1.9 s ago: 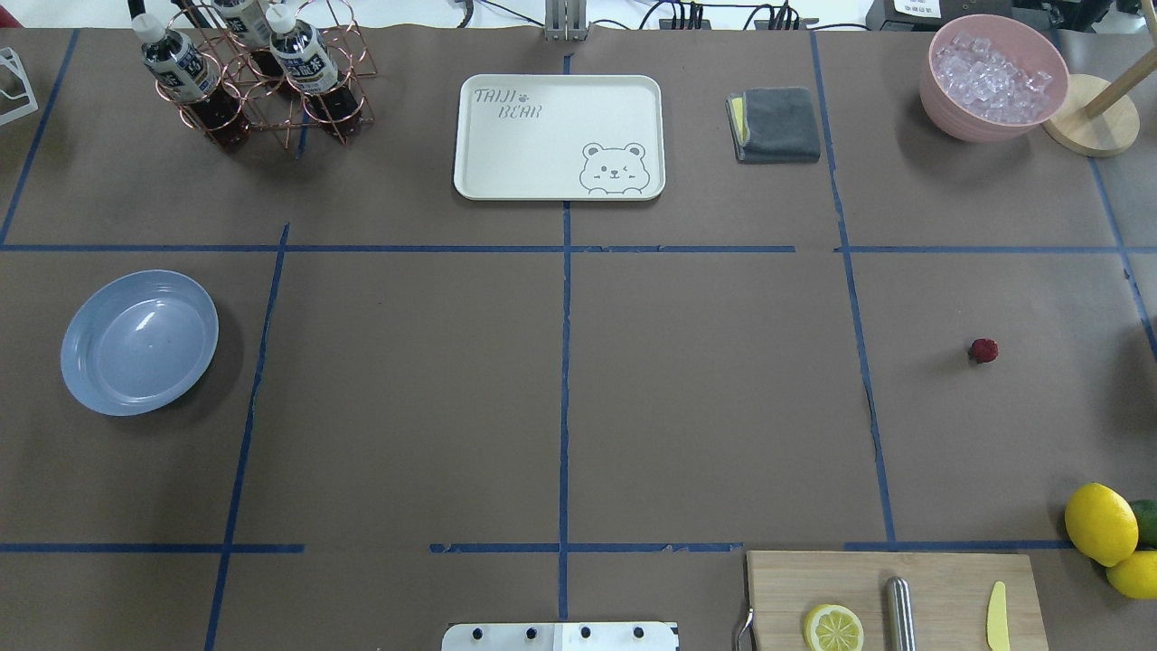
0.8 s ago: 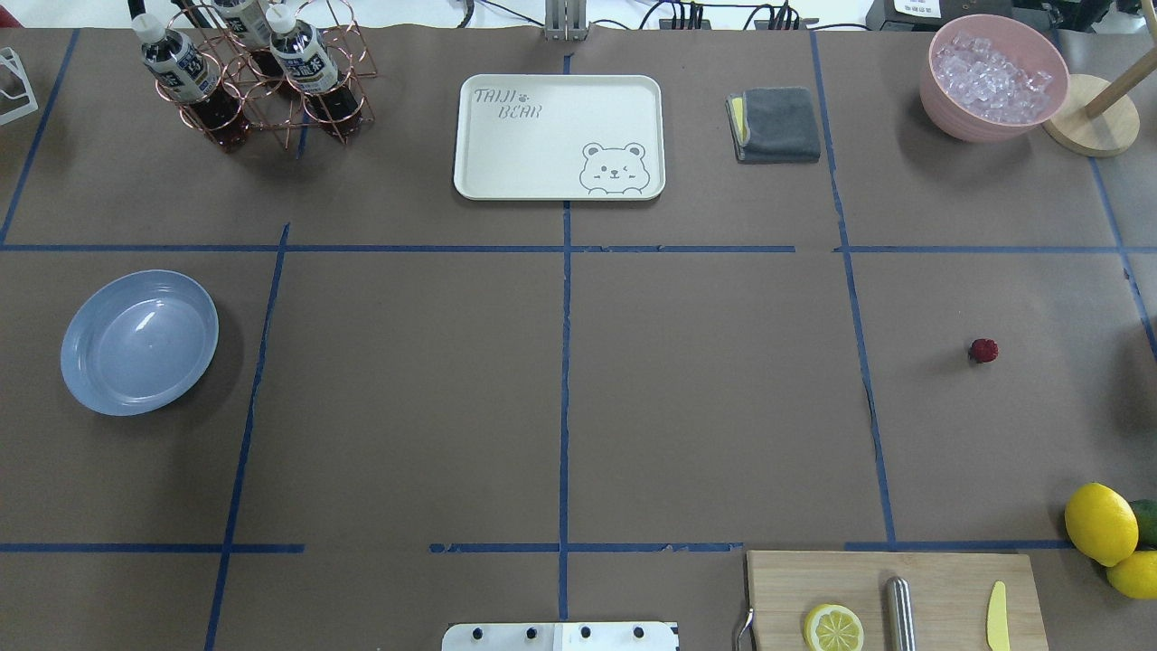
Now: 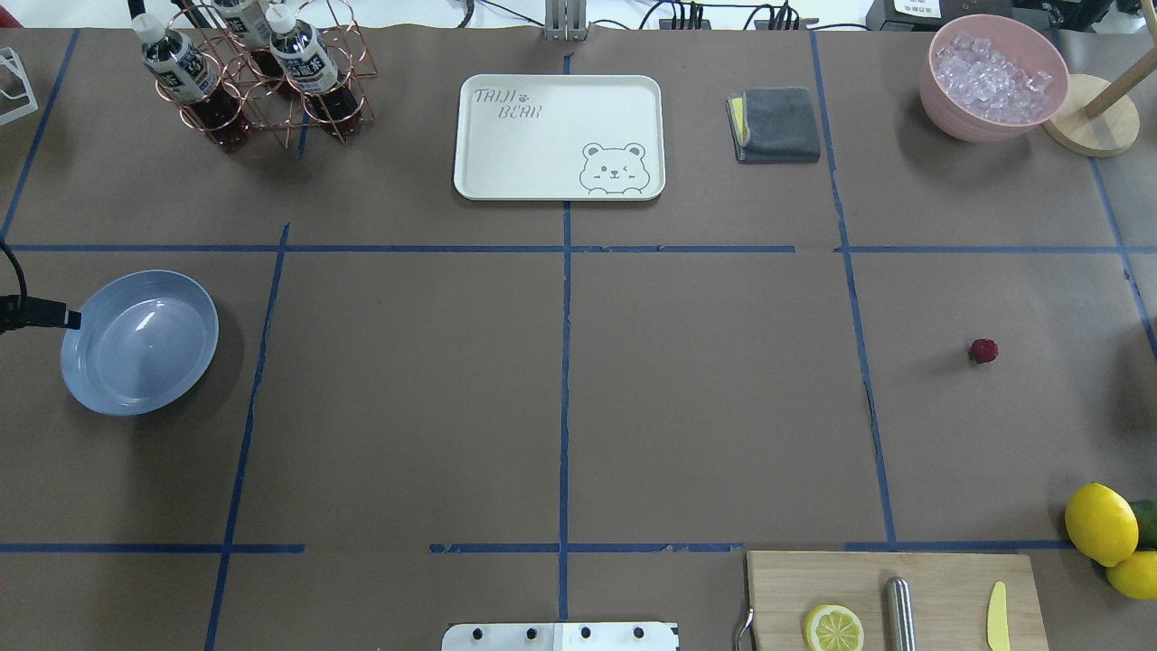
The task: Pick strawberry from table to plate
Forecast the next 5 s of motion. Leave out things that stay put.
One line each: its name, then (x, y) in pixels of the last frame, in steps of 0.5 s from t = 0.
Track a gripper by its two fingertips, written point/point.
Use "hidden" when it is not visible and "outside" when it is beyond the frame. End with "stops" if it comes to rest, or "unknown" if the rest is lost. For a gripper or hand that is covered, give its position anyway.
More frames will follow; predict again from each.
blue plate: (139, 342) (139, 342) (139, 342) (144, 343) (131, 310) (268, 296) (418, 284) (523, 303) (560, 358) (564, 367) (564, 367)
robot's left gripper: (21, 323)/(80, 324) (45, 333)/(93, 335) (63, 339)/(91, 340) (77, 339)/(81, 339) (60, 312)/(63, 312) (100, 211)/(103, 210) (311, 239)/(314, 237) (459, 344)/(462, 343) (487, 387)/(491, 385) (456, 368)/(492, 348) (401, 311)/(460, 276)
robot's right gripper: outside outside outside outside outside outside outside (1155, 161)/outside (1140, 162)/outside (1124, 174)/outside (1040, 241)/(1108, 247)

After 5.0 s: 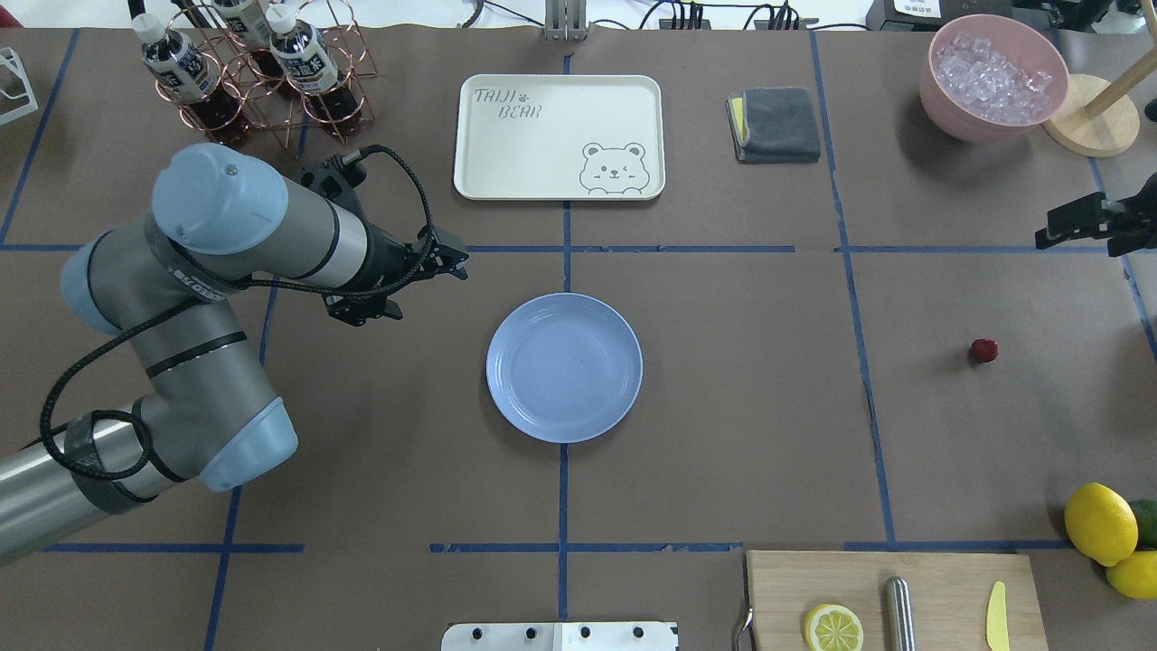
red strawberry: (983, 351) (983, 351) (983, 351) (983, 351) (983, 351) (982, 349) (939, 328) (818, 283) (671, 313) (583, 342) (568, 351)
robot's left gripper: (400, 310)/(459, 274) (380, 288)/(442, 255) (379, 287)/(441, 254) (379, 287)/(441, 254) (378, 286)/(441, 255) (378, 286)/(440, 255) (358, 261)/(422, 230) (279, 240)/(346, 224) (155, 222)/(226, 225) (107, 213)/(180, 222) (106, 212)/(179, 222)
robot's right gripper: (1036, 244)/(1104, 251) (985, 311)/(1050, 315) (964, 339)/(1028, 341) (952, 346)/(1010, 346) (957, 347)/(1000, 347) (964, 345)/(988, 345) (938, 322)/(960, 322) (795, 276)/(817, 280) (653, 308)/(675, 312) (567, 338)/(589, 341) (557, 346)/(579, 349)

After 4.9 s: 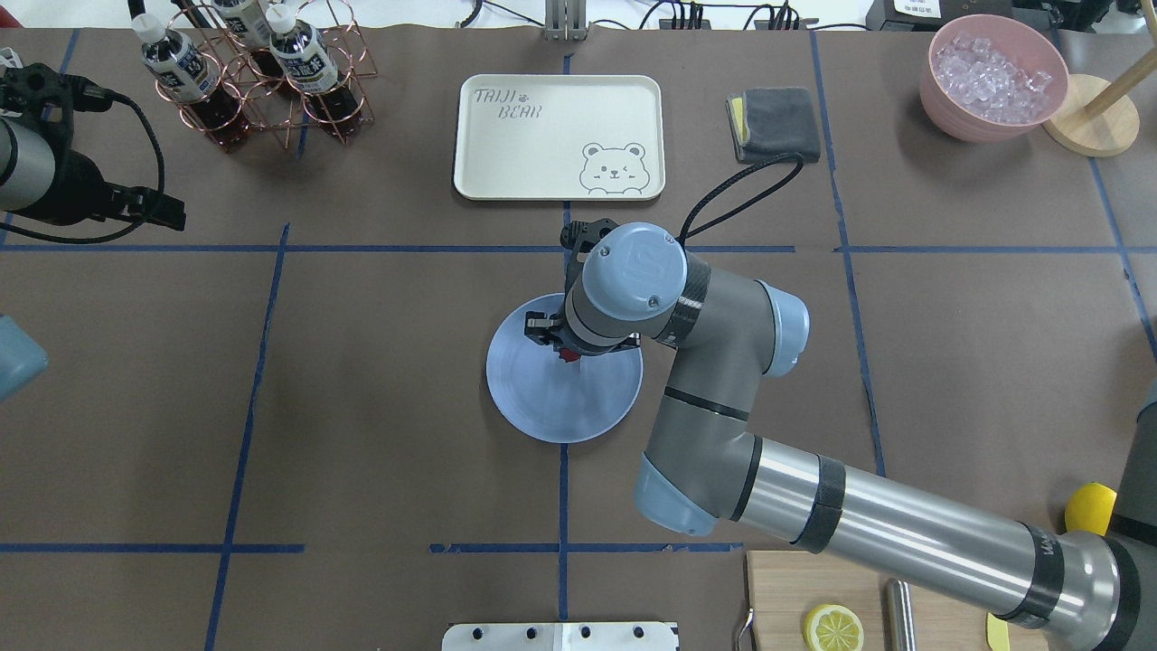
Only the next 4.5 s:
robot's left gripper: (106, 212)/(179, 222) (105, 211)/(179, 221) (102, 210)/(175, 219) (17, 192)/(93, 204) outside outside outside outside outside outside
robot's right gripper: (557, 345)/(580, 347) (552, 350)/(579, 354) (547, 316)/(612, 329) (704, 217)/(772, 221) (983, 191)/(1051, 179) outside outside outside outside outside

